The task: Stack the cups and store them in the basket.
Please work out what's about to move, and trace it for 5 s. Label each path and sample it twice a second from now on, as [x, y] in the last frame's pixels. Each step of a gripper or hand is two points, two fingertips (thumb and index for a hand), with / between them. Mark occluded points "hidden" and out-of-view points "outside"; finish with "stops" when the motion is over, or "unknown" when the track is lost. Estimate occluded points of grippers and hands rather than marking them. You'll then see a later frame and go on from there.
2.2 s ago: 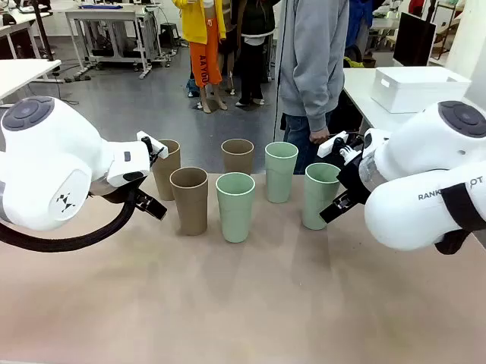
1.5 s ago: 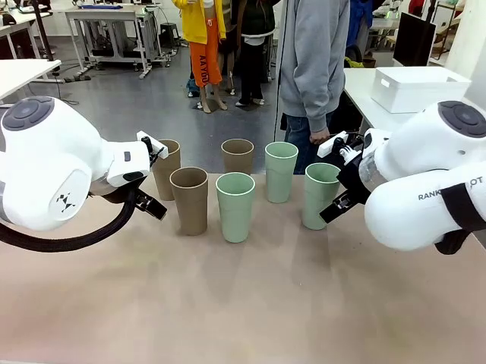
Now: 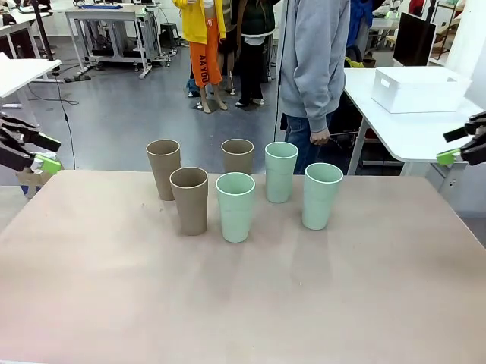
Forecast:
hand on the left: [329, 139]/[324, 143] [329, 139]/[324, 143] [328, 139]/[324, 143] [328, 138]/[323, 142] [320, 137]/[315, 141] [294, 136]/[289, 139] [258, 142]/[253, 145] [232, 157]/[227, 159] [215, 164]/[210, 166] [209, 165]/[204, 166] [214, 163]/[209, 165]
hand on the right: outside outside outside outside outside outside [316, 123]/[317, 126] [306, 137]/[308, 139] [300, 147]/[303, 149] [298, 153]/[301, 155] [300, 154]/[303, 157]
robot's left gripper: [58, 168]/[59, 147] [41, 182]/[48, 160] [48, 180]/[53, 159] [46, 185]/[52, 163] stops
robot's right gripper: [446, 138]/[439, 158] [467, 152]/[466, 169] [466, 156]/[466, 172] [470, 159]/[470, 175] stops

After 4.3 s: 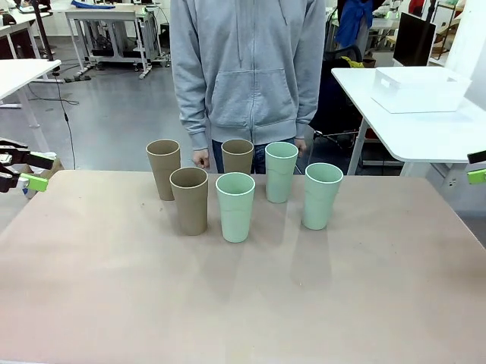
hand on the left: [207, 165]/[202, 167] [212, 164]/[207, 166] [216, 163]/[212, 165] [220, 163]/[215, 165] stops
hand on the right: [298, 152]/[301, 155] [299, 154]/[302, 156] [300, 155]/[304, 157] [303, 157]/[307, 159] stops
robot's left gripper: [46, 184]/[52, 163] [46, 184]/[52, 163] [46, 184]/[52, 163] [53, 177]/[59, 158] [81, 149]/[89, 136] [98, 163]/[108, 150] [98, 162]/[108, 149] [105, 159]/[111, 147] [133, 173]/[135, 159] [142, 180]/[143, 166] [144, 176]/[146, 163]
robot's right gripper: [470, 160]/[470, 176] [470, 160]/[470, 176] [470, 160]/[470, 176] [458, 154]/[458, 170] [423, 146]/[433, 157] [405, 160]/[422, 169] [408, 159]/[426, 168] [396, 169]/[413, 179] [364, 194]/[375, 211] [361, 192]/[369, 209] [345, 186]/[351, 203]

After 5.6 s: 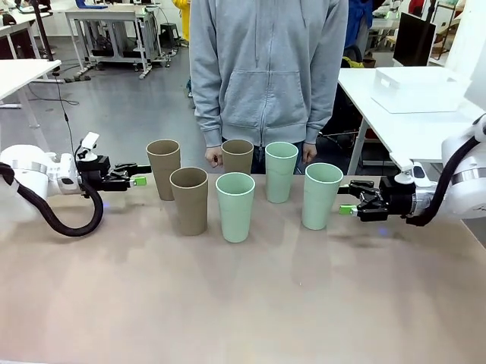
brown cup: [165, 170] [165, 170] [165, 170] [168, 169] [171, 169] [173, 170] [173, 170] [172, 170] [172, 170] [168, 165] [149, 143]
green cup: [320, 196] [320, 196] [320, 196] [320, 196] [320, 196] [320, 196] [319, 196] [318, 196] [318, 196] [323, 192] [347, 174]
robot's left gripper: [146, 180]/[150, 167] [151, 181]/[155, 168] [159, 179]/[161, 166] [165, 179]/[167, 165] [172, 179]/[174, 165] [177, 180]/[179, 166] [181, 178]/[184, 165] [185, 175]/[186, 168] [181, 178]/[184, 166] [179, 175]/[182, 163] [159, 152]/[161, 140]
robot's right gripper: [334, 191]/[340, 208] [329, 189]/[334, 205] [325, 190]/[329, 206] [319, 191]/[323, 206] [309, 192]/[313, 208] [307, 193]/[311, 209] [307, 193]/[311, 209] [303, 196]/[305, 204] [305, 194]/[309, 207] [307, 191]/[310, 204] [331, 171]/[335, 187]

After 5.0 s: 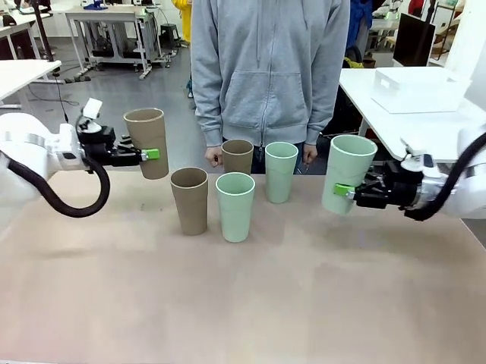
brown cup: [149, 143] [130, 158] [123, 177] [124, 182] stops
brown cup: [191, 201] [191, 201] [191, 201] [191, 201] [191, 201] [191, 201] [191, 201] [192, 200] [168, 142] [104, 78] [115, 140]
green cup: [280, 172] [280, 172] [280, 172] [280, 172] [280, 172] [280, 172] [280, 172] [280, 169] [339, 103] [404, 92] [394, 116]
green cup: [347, 174] [373, 182] [379, 186] stops
hand on the left: [222, 163]/[217, 165] [222, 162]/[217, 164] [222, 162]/[218, 164] [223, 162]/[218, 164] [223, 162]/[219, 164] [220, 157]/[213, 160] [204, 136]/[185, 140] [206, 164]/[185, 172] [189, 120]/[148, 113] [129, 52]/[75, 19] [140, 115]/[77, 82]
hand on the right: [305, 161]/[308, 162] [305, 161]/[309, 163] [306, 162]/[310, 164] [307, 163]/[310, 164] [308, 163]/[311, 165] [306, 158]/[313, 162] [295, 130]/[317, 141] [276, 137]/[296, 145] [335, 62]/[367, 65] [382, 52]/[448, 56] [367, 83]/[437, 78]
robot's left gripper: [159, 152]/[161, 140] [143, 169]/[146, 153] [136, 191]/[140, 170] [138, 196]/[142, 175] stops
robot's right gripper: [331, 171]/[335, 187] [354, 180]/[359, 200] [359, 183]/[364, 203] [357, 185]/[362, 205] stops

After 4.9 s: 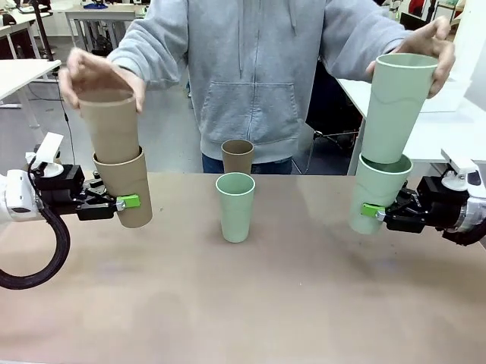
brown cup: [114, 135] [119, 158] [120, 162] stops
brown cup: [238, 169] [238, 169] [238, 169] [280, 148] [350, 111] [404, 89] [395, 123] [391, 142] [392, 149] stops
green cup: [235, 207] [235, 207] [235, 207] [200, 173] [142, 118] [97, 80] [110, 115] [114, 134] [114, 140] stops
green cup: [396, 108] [389, 151] [385, 167] stops
hand on the left: [140, 110]/[75, 76] [143, 133]/[83, 107] [209, 162]/[197, 166] [212, 144]/[213, 147] [164, 93]/[148, 71] [127, 60]/[93, 22] [137, 99]/[82, 79] [158, 113]/[111, 104] [187, 120]/[164, 116] [221, 167]/[212, 166] [227, 168]/[220, 169]
hand on the right: [368, 73]/[438, 72] [362, 123]/[431, 100] [270, 141]/[295, 137] [262, 122]/[278, 120] [326, 84]/[361, 67] [376, 61]/[425, 35] [368, 100]/[412, 89] [363, 118]/[395, 110] [352, 128]/[369, 119] [311, 162]/[314, 164] [322, 172]/[327, 174]

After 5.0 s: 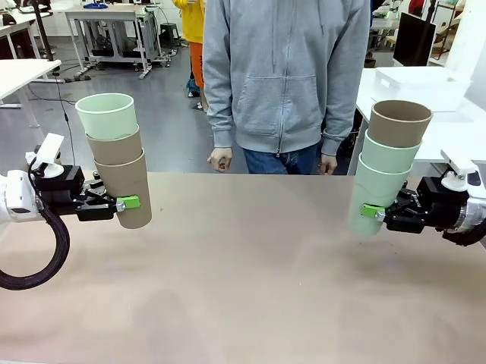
white basket: [420, 89] [420, 89] [420, 89] [420, 89] [420, 89] [420, 89] [420, 89] [420, 89] [417, 88] [403, 85] [393, 69]
hand on the left: [227, 168]/[220, 169] [227, 165]/[221, 167] [227, 162]/[222, 165] [220, 161]/[215, 163] [243, 168]/[237, 173] [290, 164]/[284, 167] [336, 136]/[331, 139] [399, 85]/[398, 93] [459, 66]/[463, 72] [447, 79]/[449, 85] [418, 59]/[415, 71]
hand on the right: [322, 172]/[327, 174] [321, 172]/[327, 174] [319, 173]/[324, 175] [309, 170]/[314, 173] outside outside outside outside [381, 66]/[379, 80] [367, 64]/[363, 73] outside

